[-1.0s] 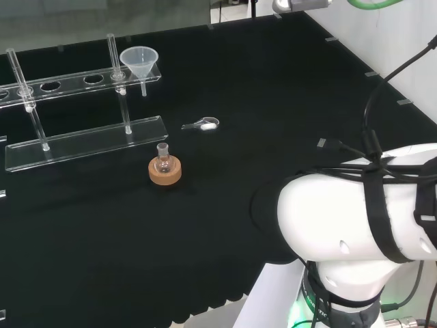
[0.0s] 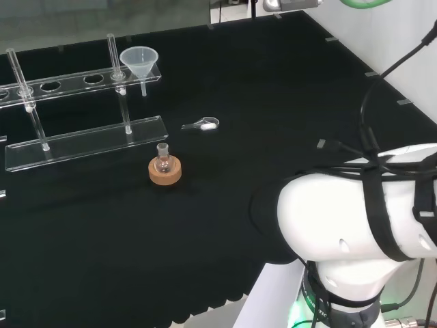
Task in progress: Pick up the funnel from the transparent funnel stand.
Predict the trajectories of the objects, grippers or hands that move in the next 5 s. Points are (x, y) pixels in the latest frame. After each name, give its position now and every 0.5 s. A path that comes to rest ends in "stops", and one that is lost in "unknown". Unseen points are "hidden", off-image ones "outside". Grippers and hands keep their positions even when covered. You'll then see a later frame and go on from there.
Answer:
robot's hand: outside outside outside outside (166, 5) (150, 26) (139, 39) (136, 48) (131, 50) (128, 57) (130, 60)

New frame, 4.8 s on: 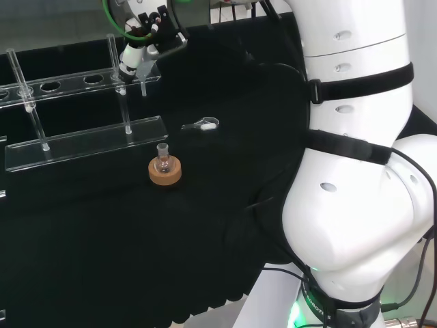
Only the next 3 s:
translucent plastic funnel: (140, 66) (140, 66) (140, 66) (139, 64) (135, 49) (135, 35) (140, 25)
robot's hand: (130, 60) (131, 60) (133, 61) (141, 64) (139, 52) (139, 33) (148, 24)

